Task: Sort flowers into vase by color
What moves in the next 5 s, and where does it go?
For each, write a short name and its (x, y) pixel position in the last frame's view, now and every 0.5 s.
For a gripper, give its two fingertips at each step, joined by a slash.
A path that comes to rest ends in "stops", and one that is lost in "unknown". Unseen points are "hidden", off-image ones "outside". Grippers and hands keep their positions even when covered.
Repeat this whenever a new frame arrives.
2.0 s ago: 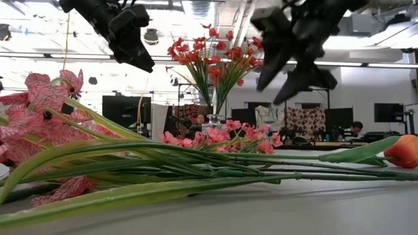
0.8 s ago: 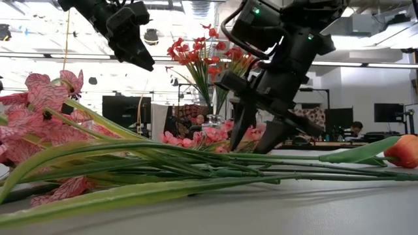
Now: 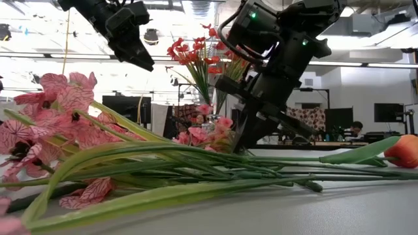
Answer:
small pink blossom bunch: (223, 138) (243, 81) hidden hidden hidden hidden hidden hidden hidden hidden hidden
large veined pink flower bunch: (137, 156) (198, 145) (227, 145) (235, 152) (238, 155) stops
orange tulip: (340, 155) (358, 137) (376, 136) (392, 146) (398, 150) stops
robot's left gripper: (152, 70)/(153, 65) (152, 71)/(153, 66) (152, 71)/(153, 66) (151, 71)/(154, 65) (157, 64)/(161, 56) stops
robot's right gripper: (236, 147)/(238, 148) (248, 85)/(250, 87) (264, 30)/(265, 31) outside outside outside outside outside outside outside outside

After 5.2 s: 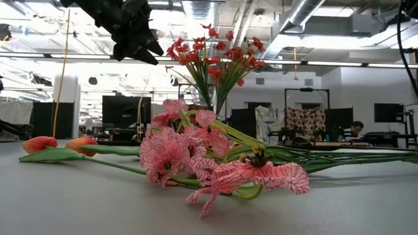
robot's left gripper: (158, 63)/(162, 55) (158, 63)/(162, 55) (158, 63)/(163, 55) (158, 63)/(163, 55) (158, 63)/(162, 55) (158, 61)/(162, 50) (174, 68)/(179, 58) (184, 69)/(188, 59) (184, 69)/(188, 58) (187, 65)/(190, 53) (194, 57)/(197, 43)
robot's right gripper: outside outside outside outside outside outside outside outside outside (302, 3)/(303, 8) (292, 37)/(293, 40)

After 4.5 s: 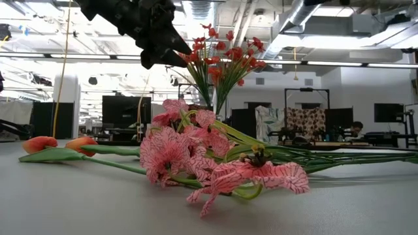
large veined pink flower bunch: (238, 155) (238, 155) (238, 155) (238, 155) (238, 155) (238, 155) (235, 156) (232, 156) (233, 154) (225, 147) (206, 129)
orange tulip: (398, 150) (398, 150) (398, 150) (398, 150) (398, 150) (398, 150) (396, 155) (390, 161) (384, 161) (362, 145) (310, 113)
orange tulip: (95, 161) (95, 161) (95, 161) (95, 161) (95, 161) (95, 161) (95, 161) (95, 160) (96, 160) (99, 159) (104, 156)
robot's left gripper: (187, 65)/(190, 53) (194, 57)/(197, 43) (251, 54)/(257, 39) (272, 63)/(278, 46) (288, 68)/(297, 53) (334, 125)/(354, 116) (340, 162)/(363, 160) (338, 165)/(351, 164) (344, 164)/(346, 164) (342, 148)/(342, 148) (283, 106)/(283, 106)
robot's right gripper: (302, 3)/(303, 8) (292, 37)/(293, 40) (290, 55)/(292, 57) (312, 65)/(313, 66) (309, 63)/(311, 65) stops

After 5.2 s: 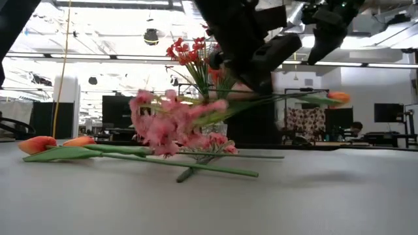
large veined pink flower bunch: (196, 119) (187, 116) (177, 120) (182, 137) (184, 142) (184, 142) (185, 142) (184, 142) (186, 141) stops
orange tulip: (284, 98) (271, 102) (301, 127) (312, 146) (313, 149) (313, 149) (312, 150) (313, 151) (306, 134) (285, 87) (219, 18)
robot's left gripper: (268, 96)/(268, 96) (257, 97)/(257, 97) (269, 112)/(269, 111) (265, 114)/(272, 112) (263, 132)/(270, 131) (288, 144)/(296, 143) (291, 146)/(300, 146) (296, 157)/(306, 158) (301, 155)/(303, 155) (291, 90)/(291, 90) (229, 23)/(229, 23)
robot's right gripper: (309, 63)/(310, 65) (318, 65)/(316, 67) stops

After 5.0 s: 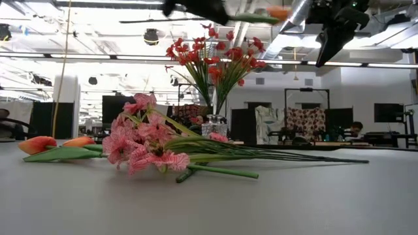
robot's left gripper: (229, 23)/(229, 23) outside outside outside outside outside stops
robot's right gripper: (319, 65)/(317, 67) (317, 64)/(315, 66) (313, 63)/(312, 64) (309, 60)/(308, 62) (281, 37)/(281, 39) outside outside outside outside outside outside

